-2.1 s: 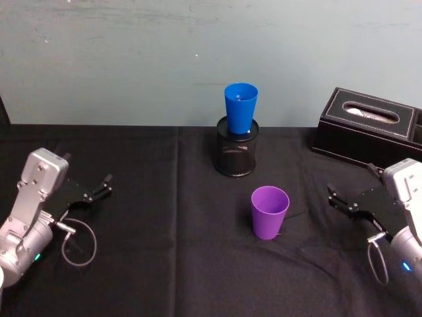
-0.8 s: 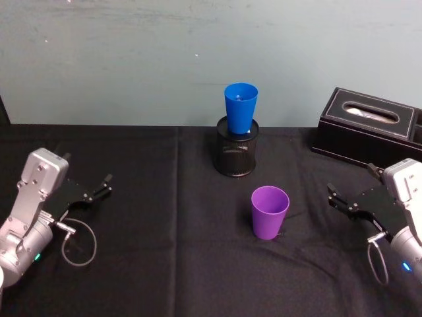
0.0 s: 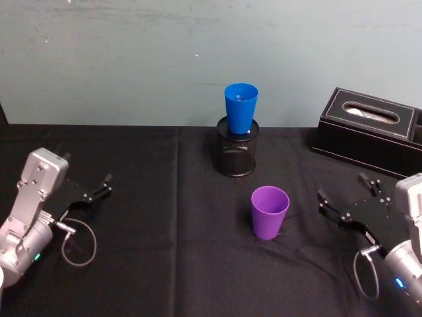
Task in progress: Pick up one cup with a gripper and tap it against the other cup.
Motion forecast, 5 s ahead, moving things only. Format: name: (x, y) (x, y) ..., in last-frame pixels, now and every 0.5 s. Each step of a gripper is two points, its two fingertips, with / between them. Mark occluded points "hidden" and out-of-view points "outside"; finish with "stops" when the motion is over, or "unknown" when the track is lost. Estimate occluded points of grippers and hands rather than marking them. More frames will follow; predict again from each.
robot's right gripper: (320, 195)/(359, 179) (305, 205)/(343, 189) (287, 214)/(324, 197) (270, 218)/(304, 200) (260, 219)/(294, 200) (255, 217)/(288, 198) (252, 213)/(283, 193) (251, 210)/(282, 190) (251, 210)/(280, 191) (254, 208)/(277, 193) (254, 207)/(277, 193)

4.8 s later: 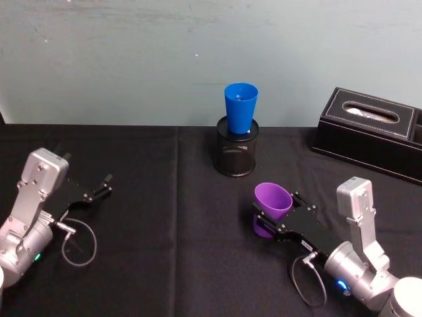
purple plastic cup: (272, 209) (272, 209) (275, 195) (279, 182) (284, 176) (284, 173) (281, 163) (280, 145) (270, 134) (270, 124) (265, 119)
robot's right gripper: (254, 207)/(277, 193) (254, 207)/(277, 193) (254, 195)/(278, 179) (264, 178)/(290, 161) (265, 177)/(291, 160) (265, 176)/(291, 159) (263, 164)/(288, 149) (261, 144)/(286, 129) (251, 134)/(276, 119) (252, 123)/(276, 109) (247, 118)/(271, 103)

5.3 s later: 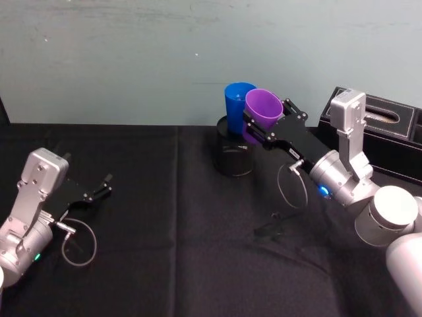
purple plastic cup: (262, 116) (260, 112) (258, 108) (258, 108) (259, 112) (261, 119) (263, 128) (271, 142) (278, 154) stops
robot's right gripper: (244, 115)/(268, 100) (243, 111)/(266, 96) (241, 108)/(264, 92) (240, 107)/(262, 92) (243, 112)/(265, 97) (243, 117)/(266, 102) (244, 128)/(268, 112) (255, 140)/(279, 125) (260, 155)/(284, 140) stops

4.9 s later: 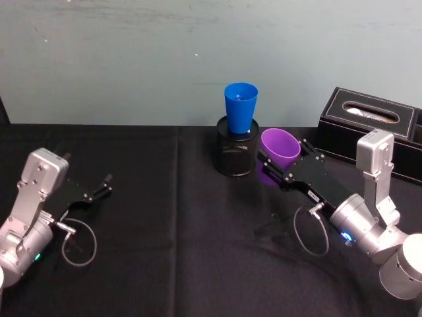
purple plastic cup: (278, 156) (277, 156) (275, 160) (274, 169) (274, 184) (275, 200) (275, 204) (272, 206) (270, 207) stops
robot's right gripper: (260, 154)/(284, 140) (260, 154)/(284, 139) (255, 159)/(279, 143) (256, 167)/(279, 152) (256, 181)/(279, 167) (258, 199)/(281, 185) (258, 202)/(281, 188) (255, 203)/(277, 189) (253, 205)/(275, 190) (253, 205)/(276, 190) (250, 208)/(280, 188)

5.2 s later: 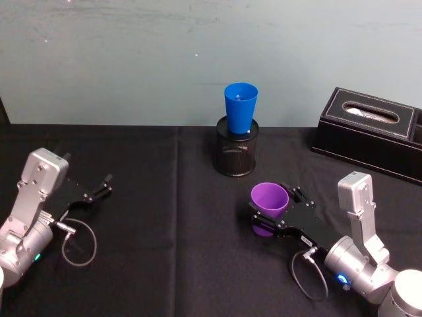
robot's right gripper: (250, 208)/(280, 188) (248, 207)/(278, 186) (248, 202)/(278, 181) (248, 195)/(279, 173) (253, 191)/(285, 169) (269, 184)/(304, 165) (292, 180)/(330, 165) (312, 186)/(352, 174) (314, 197)/(352, 187) (312, 202)/(350, 193) (312, 203)/(349, 193)

